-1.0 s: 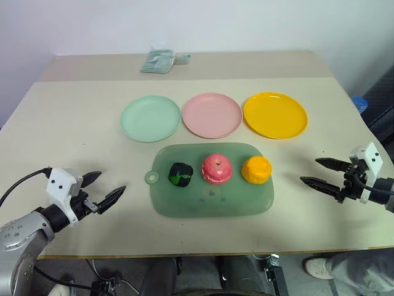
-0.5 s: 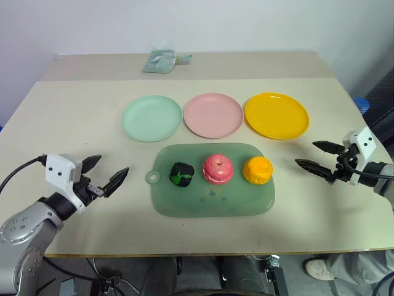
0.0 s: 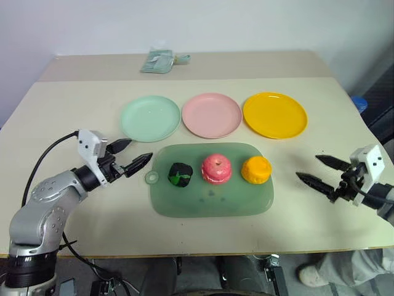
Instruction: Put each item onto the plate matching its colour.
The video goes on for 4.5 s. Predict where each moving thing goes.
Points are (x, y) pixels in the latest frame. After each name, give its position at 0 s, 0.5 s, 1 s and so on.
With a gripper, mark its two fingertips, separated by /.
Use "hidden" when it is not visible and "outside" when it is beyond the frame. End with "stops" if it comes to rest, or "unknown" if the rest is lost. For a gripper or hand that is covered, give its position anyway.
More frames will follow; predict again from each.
black and green toy pastry: (181, 175) (181, 175) (152, 129) (147, 116) (149, 114) (151, 114) (153, 113) (145, 116) stops
pink toy pastry: (217, 169) (217, 169) (219, 169) (216, 169) (216, 157) (217, 137) (217, 117) (209, 118) stops
yellow toy pastry: (257, 170) (257, 170) (259, 170) (256, 169) (256, 169) (258, 170) (260, 171) (252, 162) (283, 106) (283, 106)
left gripper: (132, 140)/(153, 153) (176, 163)/(183, 189) (146, 123)/(160, 137) (132, 102)/(152, 116) (137, 125)/(158, 143) (149, 151)/(168, 172) (161, 177)/(178, 202) (175, 173)/(188, 199) (175, 167)/(191, 194) (83, 150)/(112, 158)
right gripper: (315, 156)/(295, 173) (281, 171)/(267, 194) (278, 160)/(262, 183) (253, 145)/(238, 170) (239, 132)/(223, 156) (243, 117)/(227, 139) (247, 102)/(230, 122) (257, 149)/(246, 166) (276, 97)/(262, 108) (304, 129)/(284, 142)

